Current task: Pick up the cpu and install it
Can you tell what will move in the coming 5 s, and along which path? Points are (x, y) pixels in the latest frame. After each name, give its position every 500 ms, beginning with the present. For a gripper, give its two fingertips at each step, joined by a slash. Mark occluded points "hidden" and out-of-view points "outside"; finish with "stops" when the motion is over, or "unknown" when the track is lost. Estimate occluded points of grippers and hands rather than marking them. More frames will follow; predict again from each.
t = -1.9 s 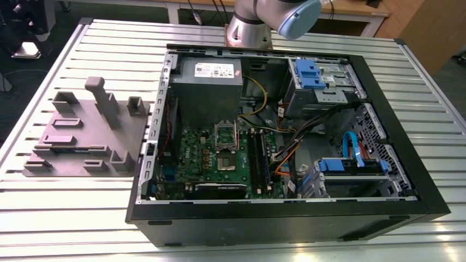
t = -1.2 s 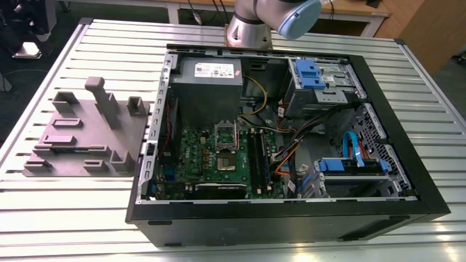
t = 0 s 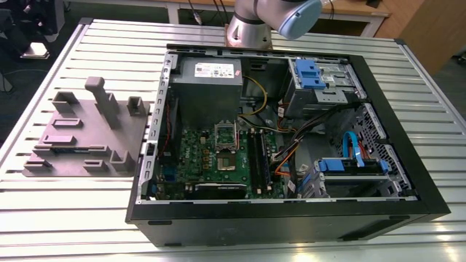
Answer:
square silver CPU: (36, 50) (42, 50) (47, 50) (50, 50) (53, 50) (56, 50) (59, 50) (61, 50) (62, 50) stops
gripper: (55, 57)/(29, 55) (62, 57)/(36, 55) (66, 57)/(41, 56) (69, 57)/(44, 56) (73, 57)/(47, 56) (75, 57)/(49, 56) (79, 58)/(53, 56) stops

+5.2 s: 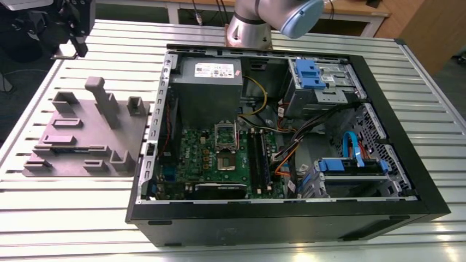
square silver CPU: (66, 50) (67, 50) (69, 51) (71, 51) (72, 51) (77, 51) (83, 51) (91, 51) (98, 52) (102, 52) (102, 52)
gripper: (82, 58)/(57, 56) (85, 58)/(60, 56) (86, 58)/(61, 56) (87, 58)/(62, 56) (89, 58)/(64, 56) (94, 58)/(69, 56) (100, 58)/(75, 57) (107, 58)/(82, 57) (115, 59)/(90, 57) stops

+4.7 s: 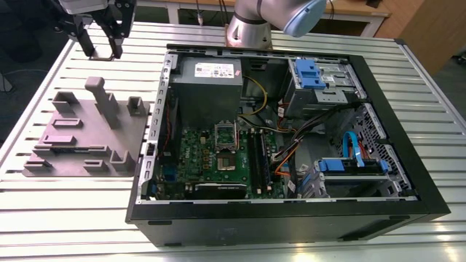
square silver CPU: (102, 52) (102, 52) (103, 52) (106, 52) (107, 52) (108, 52) (108, 53) (108, 55) (111, 56) (115, 56) (119, 57)
gripper: (118, 59)/(93, 57) (118, 59)/(94, 57) (118, 59)/(94, 57) (121, 59)/(96, 57) (124, 59)/(100, 57) (124, 59)/(100, 57) (124, 60)/(100, 58) (123, 62)/(99, 60) (125, 62)/(101, 60) (131, 62)/(106, 61) (135, 62)/(110, 61)

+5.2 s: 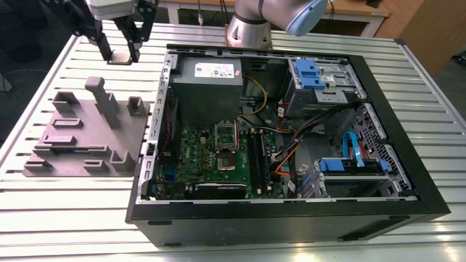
square silver CPU: (120, 57) (121, 57) (122, 57) (123, 57) (124, 57) (124, 57) (127, 59) (131, 61) (135, 63) (140, 65) (145, 66)
gripper: (135, 62)/(111, 61) (136, 63)/(111, 61) (137, 63)/(113, 61) (139, 63)/(114, 61) (139, 63)/(115, 61) (140, 63)/(115, 61) (141, 63)/(116, 61) (149, 63)/(124, 62) (150, 69)/(126, 67) (160, 71)/(135, 69) (173, 72)/(149, 70)

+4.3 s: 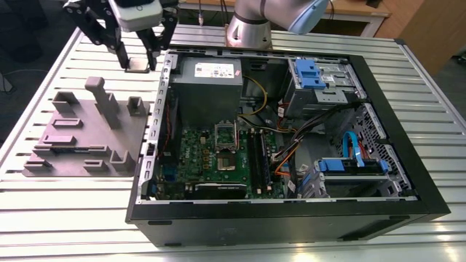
square silver CPU: (138, 65) (143, 66) (148, 67) (153, 68) (159, 69) (162, 69) (165, 70) (171, 70) (176, 71) (180, 72) (184, 73)
gripper: (154, 70)/(130, 69) (168, 71)/(144, 70) (176, 72)/(152, 70) (176, 72)/(152, 70) (175, 73)/(151, 71) (175, 75)/(151, 74) (179, 76)/(154, 74) (185, 76)/(161, 74) (192, 76)/(168, 75) (197, 76)/(173, 75) (201, 76)/(178, 75)

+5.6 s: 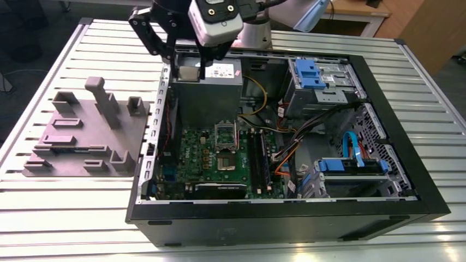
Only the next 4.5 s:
square silver CPU: (189, 74) (189, 77) (189, 80) (197, 80) (206, 81) (215, 81) (224, 82) (228, 82) stops
gripper: (202, 78)/(178, 77) (202, 82)/(178, 81) (202, 84)/(178, 83) (209, 85)/(185, 83) (220, 85)/(196, 84) (228, 85)/(204, 84) (236, 86)/(212, 84) (241, 86)/(218, 85) stops

